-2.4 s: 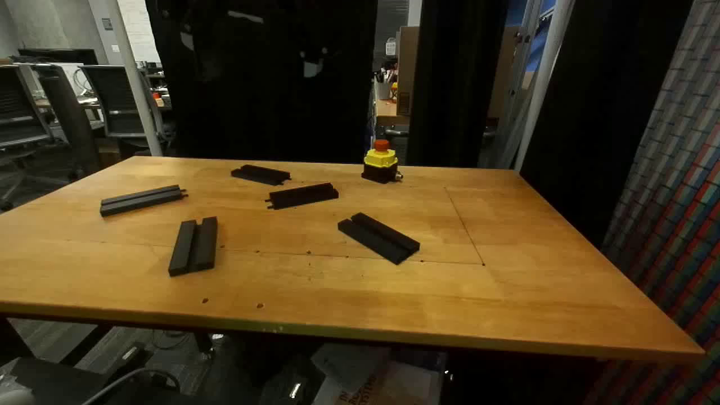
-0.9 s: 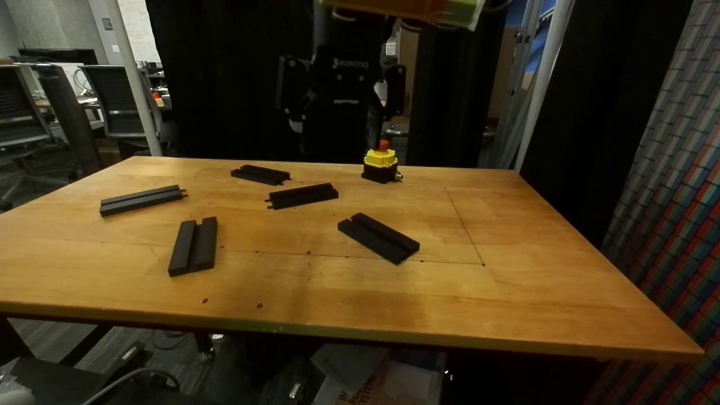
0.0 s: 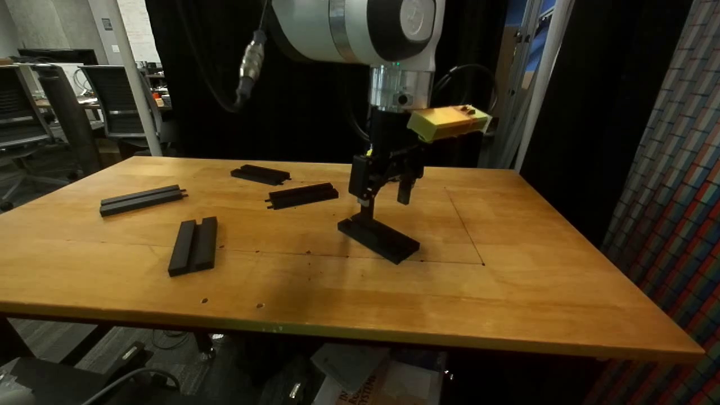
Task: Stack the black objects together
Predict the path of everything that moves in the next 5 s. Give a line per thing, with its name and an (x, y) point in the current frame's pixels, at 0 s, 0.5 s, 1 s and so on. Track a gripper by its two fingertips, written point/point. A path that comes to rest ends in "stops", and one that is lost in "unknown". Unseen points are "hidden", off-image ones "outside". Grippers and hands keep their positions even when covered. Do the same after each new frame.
black grooved rail piece: (378, 237) (378, 237) (378, 237) (379, 235) (371, 231) (356, 226) (341, 223) (332, 222) stops
gripper: (404, 204)/(371, 218) (395, 224)/(365, 242) (395, 225)/(366, 243) (389, 230)/(366, 245) (380, 226)/(361, 239) (362, 221)/(347, 236) (345, 217)/(336, 233) (334, 216)/(328, 233) (312, 212)/(305, 233) (297, 206)/(291, 223) (296, 188)/(290, 205)

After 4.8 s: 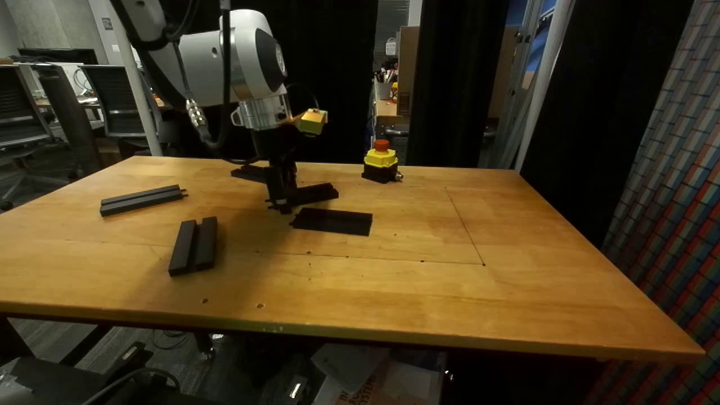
black grooved rail piece: (303, 196) (303, 196) (303, 196) (303, 196) (303, 196) (303, 196) (303, 196) (307, 196) (312, 190) (321, 198) (328, 207)
gripper: (294, 196)/(289, 213) (297, 178)/(295, 194) (297, 178)/(298, 192) (297, 185)/(302, 198) (301, 188)/(308, 201) (304, 192)/(311, 205) (304, 192)/(310, 202) (307, 193)/(311, 202) (316, 187)/(316, 196) (327, 191)/(323, 202) (335, 203)/(330, 217)

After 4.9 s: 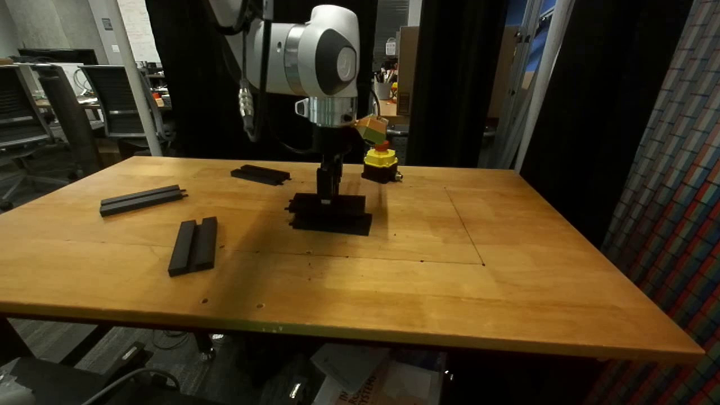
gripper: (334, 200)/(329, 213) (335, 208)/(329, 222) (337, 208)/(329, 223) (338, 209)/(330, 224) (340, 209)/(332, 224) (341, 209)/(332, 224) (342, 204)/(330, 224) (336, 191)/(323, 210) (299, 166)/(283, 181) (285, 154)/(267, 167) (284, 161)/(266, 171)

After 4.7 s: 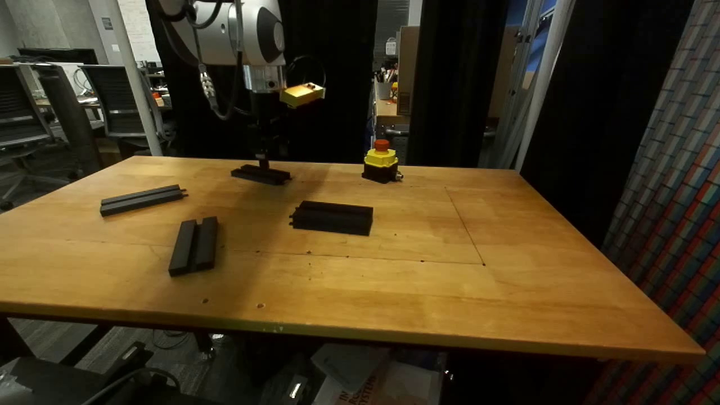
black grooved rail piece: (261, 174) (261, 174) (261, 174) (261, 174) (263, 173) (267, 172) (273, 172) (290, 173) (310, 179) (326, 187) (329, 191)
gripper: (285, 156)/(267, 168) (281, 165)/(262, 174) (278, 167)/(258, 175) (277, 171)/(255, 179) (276, 170)/(254, 179) (275, 169)/(258, 177) (281, 171)/(263, 178) (299, 170)/(280, 177) (319, 177)/(304, 187) (331, 182)/(319, 195) (333, 186)/(322, 199)

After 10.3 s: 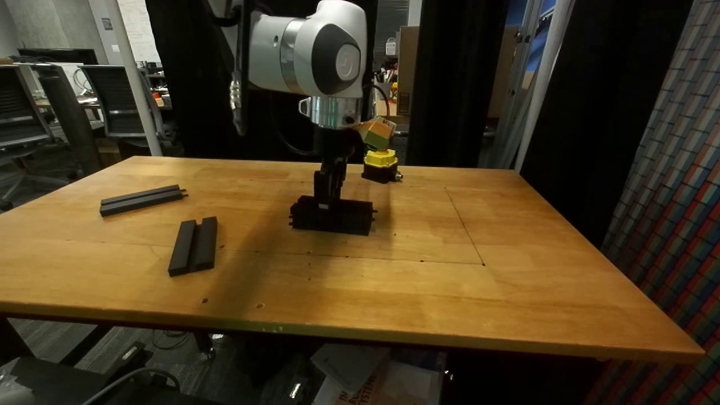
gripper: (335, 205)/(327, 218) (335, 205)/(328, 218) (336, 201)/(326, 219) (334, 198)/(323, 216) (310, 187)/(293, 203) (261, 187)/(221, 197) (210, 211)/(156, 215) (199, 227)/(146, 229) (199, 230)/(146, 239) (201, 226)/(148, 237) (217, 225)/(165, 236)

